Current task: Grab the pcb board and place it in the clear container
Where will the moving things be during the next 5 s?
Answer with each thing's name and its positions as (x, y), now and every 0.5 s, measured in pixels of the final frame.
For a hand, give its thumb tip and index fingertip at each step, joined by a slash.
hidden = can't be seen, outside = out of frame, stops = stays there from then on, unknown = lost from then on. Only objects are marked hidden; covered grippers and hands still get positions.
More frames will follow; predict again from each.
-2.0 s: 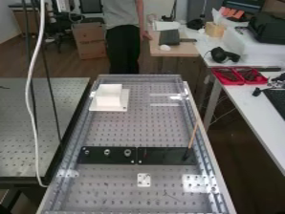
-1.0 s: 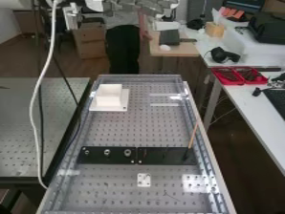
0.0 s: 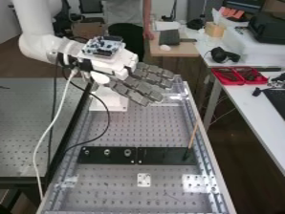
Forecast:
five-fingered robot hand: (152, 72)/(172, 78) (147, 79)/(160, 92) (142, 86)/(148, 105) (142, 100)/(146, 120) (144, 114)/(146, 134) (146, 125)/(146, 144) (147, 130)/(145, 148) (147, 135)/(145, 153) (147, 140)/(146, 157) (147, 142)/(147, 160) (147, 143)/(147, 160)
human hand (gloved) on the left: outside outside (142, 7)/(141, 12) (143, 10)/(142, 15) (144, 14)/(143, 20) (145, 18)/(144, 24) (145, 21)/(143, 27) (145, 23)/(143, 29) (145, 24)/(143, 30) stops

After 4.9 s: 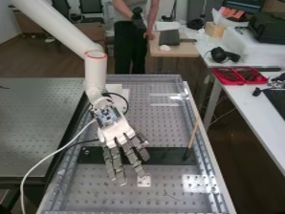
five-fingered robot hand: (147, 143)/(147, 160) (147, 144)/(147, 159) (146, 147)/(146, 158) (147, 149)/(146, 158) (147, 149)/(147, 158) (147, 146)/(148, 153) (150, 129)/(151, 137) (157, 101)/(161, 110) (166, 73)/(173, 80) (170, 74)/(178, 79) (171, 81)/(180, 84)
human hand (gloved) on the left: (146, 25)/(143, 30) (146, 26)/(144, 31) (146, 27)/(144, 31) (146, 27)/(144, 31) (146, 27)/(145, 31) (147, 23)/(146, 27) (149, 14)/(148, 17) (150, 7)/(151, 11) (152, 4)/(153, 7) (152, 6)/(154, 9) (153, 9)/(154, 12)

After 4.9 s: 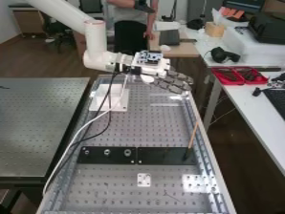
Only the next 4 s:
five-fingered robot hand: (171, 81)/(180, 84) (170, 81)/(181, 83) (168, 80)/(181, 82) (160, 73)/(177, 77) (149, 60)/(168, 64) (143, 50)/(161, 54) (141, 46)/(159, 50) stops
human hand (bare) on the right: (144, 38)/(151, 40) (150, 38)/(158, 38) (155, 37)/(165, 37) (158, 39)/(168, 38) stops

